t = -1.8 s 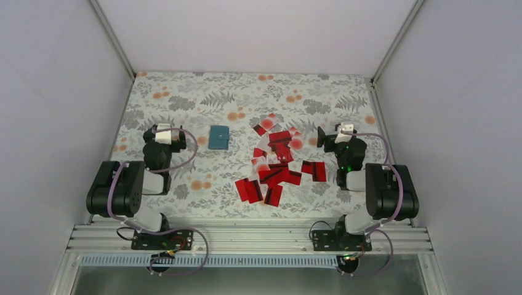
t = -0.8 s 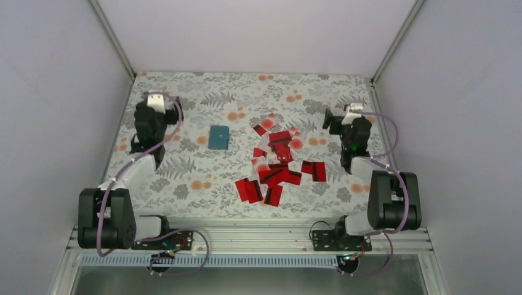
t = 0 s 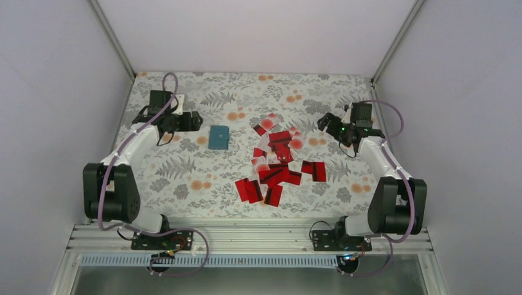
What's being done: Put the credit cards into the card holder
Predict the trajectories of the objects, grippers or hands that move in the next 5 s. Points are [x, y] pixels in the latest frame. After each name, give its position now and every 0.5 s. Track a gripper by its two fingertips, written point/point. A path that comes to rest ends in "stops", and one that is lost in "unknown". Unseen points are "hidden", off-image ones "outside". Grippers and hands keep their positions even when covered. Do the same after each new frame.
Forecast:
teal card holder: [219, 137] [219, 137] [219, 137] [223, 125] [227, 113] [233, 109] [234, 104] [228, 94] [223, 91] stops
robot's left gripper: [182, 121]/[202, 120] [202, 135]/[212, 133] [210, 136]/[213, 135] [214, 130]/[215, 129] [217, 109]/[218, 109] [222, 103]/[222, 103] [224, 102]/[224, 102] [219, 99]/[225, 102] [222, 95]/[224, 98] [222, 95]/[224, 99] [222, 99]/[222, 100]
robot's right gripper: [318, 121]/[337, 133] [304, 123]/[322, 133] [303, 122]/[321, 132] [289, 122]/[306, 129] [252, 114]/[267, 116] [240, 103]/[246, 107] [231, 95]/[231, 96] [224, 78]/[224, 78] [217, 83]/[217, 83] stops

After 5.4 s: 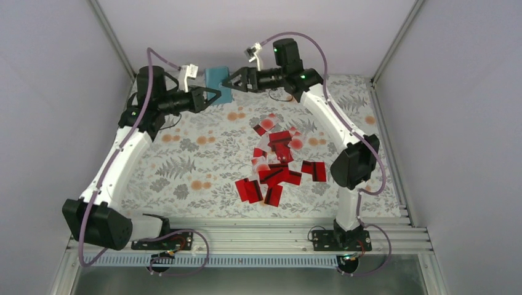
teal card holder: [218, 86] [223, 95] [222, 96] [223, 96] [225, 95] [229, 92] [239, 82] [247, 73] [249, 70] [250, 72] [243, 81]
robot's left gripper: [218, 93]/[220, 93] [223, 102]/[225, 102] [222, 102]/[224, 102] [222, 104]/[224, 105] [224, 105]/[226, 105] [227, 98]/[229, 98] [239, 89]/[240, 89] [247, 81]/[248, 81] [249, 79]/[249, 79] [251, 80]/[251, 80] [244, 83]/[253, 84]
robot's right gripper: [223, 84]/[234, 85] [224, 92]/[232, 94] [224, 95]/[231, 97] [228, 97]/[229, 97] [242, 105]/[243, 105] [260, 107]/[271, 109] [258, 88]/[265, 89] [262, 80]/[265, 81] [264, 76]/[265, 77] [264, 74]/[263, 73] [256, 79]/[256, 79]

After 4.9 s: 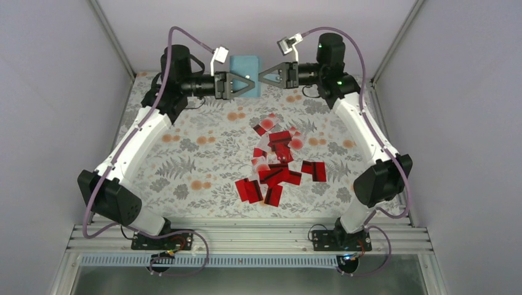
teal card holder: [244, 77] [237, 115] [229, 129] [226, 130] [225, 136] [226, 147] [227, 152] [228, 153] stops
robot's left gripper: [248, 83]/[253, 84] [186, 107]/[211, 103] [197, 137]/[220, 135] [208, 135]/[224, 134] [212, 135]/[213, 135] [211, 149]/[212, 149] [211, 153]/[212, 153] stops
robot's right gripper: [258, 78]/[258, 78] [244, 112]/[245, 112] [234, 126]/[235, 126] [233, 125]/[234, 126] [238, 133]/[239, 133] [239, 145]/[240, 145] [248, 142]/[254, 143] [240, 128]/[246, 131] [235, 145]/[242, 149] [234, 148]/[241, 153] [233, 151]/[240, 156]

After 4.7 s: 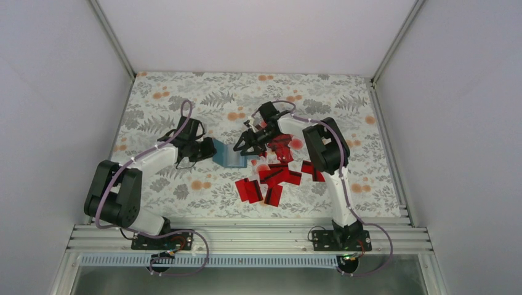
robot's left gripper: [214, 151]/[215, 151] [216, 153]/[216, 153] [218, 155]/[218, 155] [217, 161]/[217, 160] [203, 155]/[212, 151] [219, 155]/[225, 154] [224, 161]/[230, 161] [231, 154]/[237, 155] [248, 154]/[254, 157] [263, 167]/[268, 171] [259, 171]/[264, 175]
robot's right gripper: [234, 150]/[241, 155] [230, 153]/[236, 158] [223, 151]/[228, 156] [218, 151]/[223, 156] [217, 151]/[222, 155] [216, 149]/[222, 153] [219, 143]/[226, 146] [256, 128]/[276, 133] [277, 152]/[299, 164] [276, 169]/[295, 186] [274, 172]/[287, 185]

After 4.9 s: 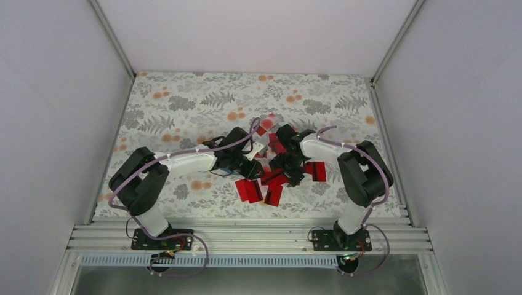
red credit card with black stripe: [275, 178] [274, 177] [274, 175] [274, 172] [275, 169] [271, 163] [264, 152] [260, 152] [260, 145] [251, 122] [247, 97]
robot's left gripper: [259, 171]/[264, 175] [256, 166]/[261, 170] [254, 166]/[259, 170] [253, 168]/[259, 172] [251, 162]/[258, 165] [250, 157]/[257, 160] [250, 151]/[256, 154] [253, 151]/[255, 151] [255, 147]/[255, 147] [245, 122]/[245, 122] [243, 104]/[244, 104]
robot's right gripper: [273, 171]/[288, 186] [272, 171]/[286, 184] [273, 172]/[282, 180] [272, 170]/[283, 177] [272, 164]/[283, 170] [268, 153]/[278, 158] [260, 143]/[270, 146] [256, 143]/[266, 146] [249, 134]/[269, 140] [264, 107]/[277, 111] [259, 101]/[261, 102]

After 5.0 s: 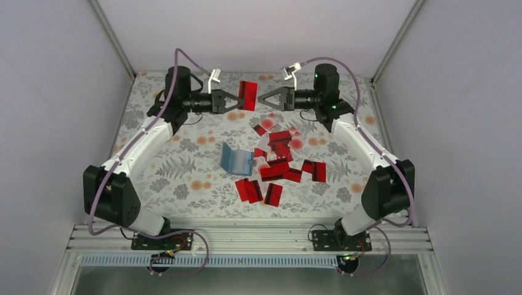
red credit card with black stripe: [247, 95] [232, 122] [225, 151] [220, 160] [220, 155] [215, 142] [208, 155] [210, 157] [212, 160] stops
robot's left gripper: [243, 102]/[244, 102] [229, 125]/[230, 125] [223, 156]/[223, 156] [217, 168]/[217, 168] [219, 153]/[220, 153] [213, 146]/[214, 146] [206, 159]/[206, 159] [209, 161]/[209, 161] [210, 163]/[211, 163] stops
robot's right gripper: [259, 99]/[261, 100] [247, 123]/[254, 126] [235, 149]/[245, 151] [236, 158]/[246, 161] [235, 161]/[245, 164] [233, 159]/[244, 162] [222, 179]/[231, 178] [230, 175]/[241, 174] [239, 160]/[250, 160] [231, 151]/[240, 153] [230, 147]/[241, 150]

